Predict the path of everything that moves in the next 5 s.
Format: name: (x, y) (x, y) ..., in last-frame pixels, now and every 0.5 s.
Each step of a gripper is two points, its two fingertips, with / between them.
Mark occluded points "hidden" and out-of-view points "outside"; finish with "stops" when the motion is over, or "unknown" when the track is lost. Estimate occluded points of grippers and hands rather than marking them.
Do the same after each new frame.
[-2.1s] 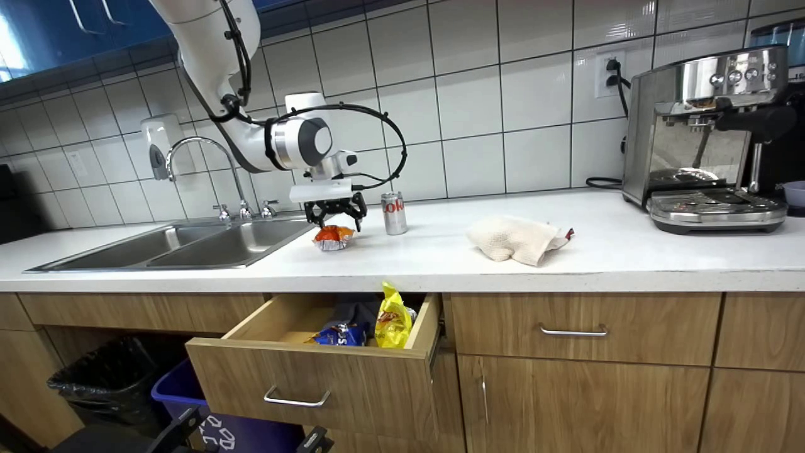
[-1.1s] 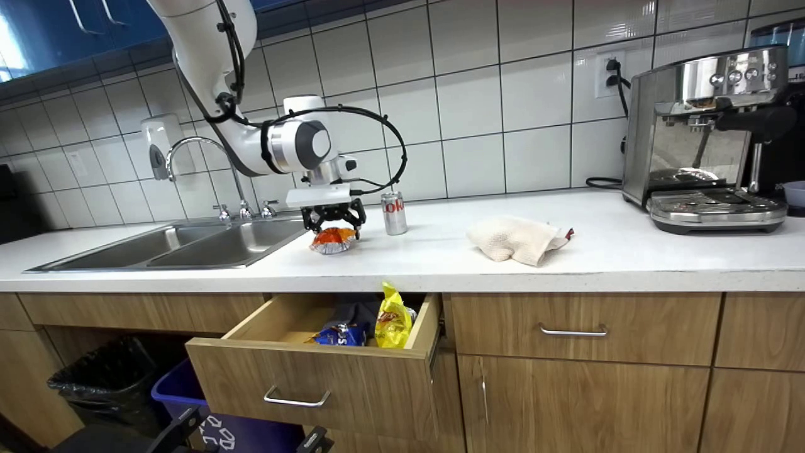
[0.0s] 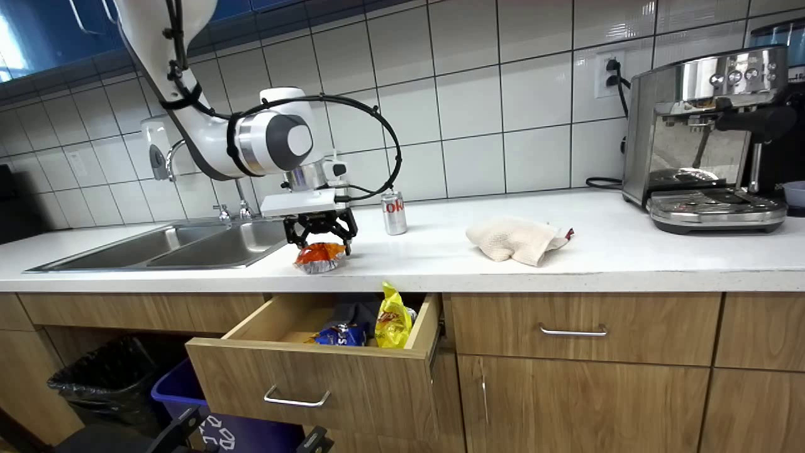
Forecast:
orange snack bag: (320, 257) (301, 299) (293, 326) (293, 341) stops
gripper: (347, 253)/(310, 259) (335, 260)/(294, 266) (326, 248)/(282, 256) (329, 238)/(285, 246) (332, 240)/(288, 247) (332, 240)/(288, 248) (332, 241)/(288, 248) (323, 264)/(278, 270) (317, 280)/(271, 284) (305, 300)/(257, 302) (301, 318)/(250, 321)

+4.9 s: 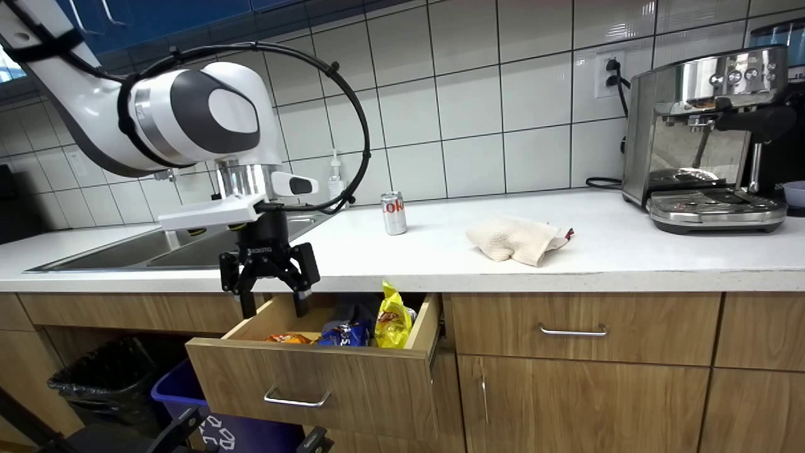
orange snack bag: (293, 344) (293, 344) (293, 343) (295, 342) (301, 336) (302, 333) (306, 330) (309, 326) hidden hidden hidden
wooden drawer with metal handle: (323, 362) (323, 362) (323, 362) (325, 361) (328, 356) (330, 355) (332, 352) (335, 349) (338, 345) (342, 340) (347, 335)
blue snack bag: (343, 335) (343, 335) (344, 335) (345, 333) (349, 328) (350, 326) (351, 323) (353, 320) hidden hidden hidden
gripper: (302, 314)/(251, 317) (298, 343)/(245, 346) (301, 364)/(248, 366) (316, 373)/(266, 375) (325, 366)/(277, 368) (328, 363)/(281, 364) (332, 360)/(285, 362) (340, 349)/(294, 351) (347, 337)/(303, 339) (355, 327)/(312, 330) (363, 317)/(323, 320)

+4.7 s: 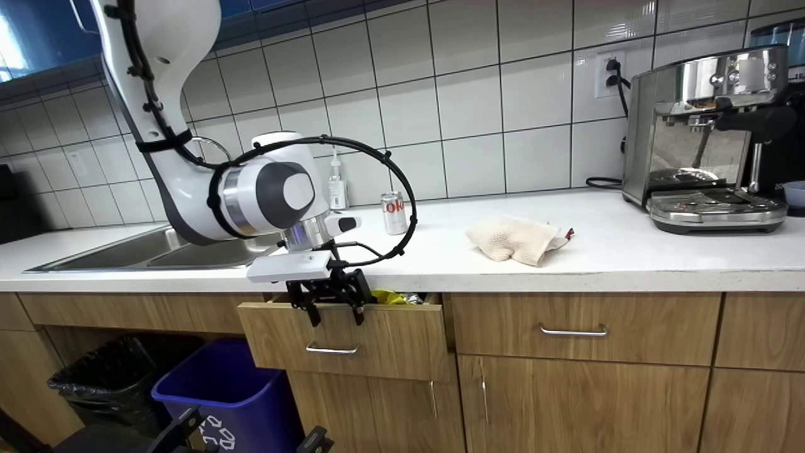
gripper: (359, 322)/(317, 325) (367, 314)/(327, 317) (370, 312)/(331, 315) (372, 312)/(332, 315) (372, 311)/(333, 315) (374, 310)/(334, 314) (374, 310)/(335, 312) (366, 311)/(327, 311) (355, 316)/(313, 315) (346, 310)/(303, 308) (336, 295)/(291, 294)

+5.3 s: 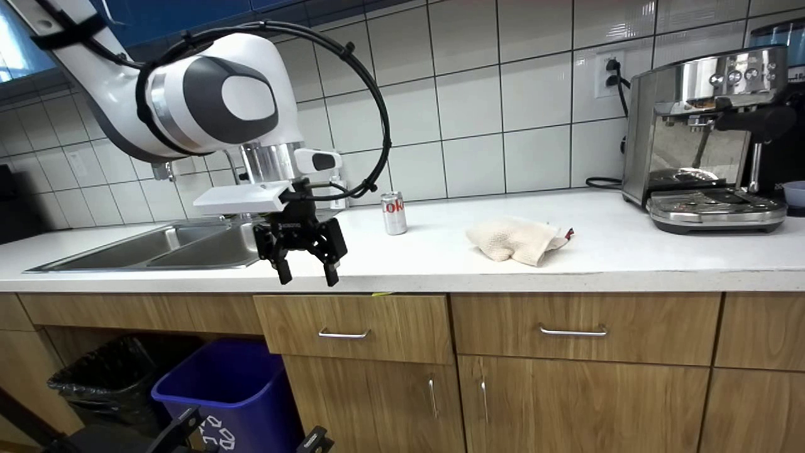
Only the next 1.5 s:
gripper: (332, 283)/(288, 283) (329, 266)/(283, 267) stops

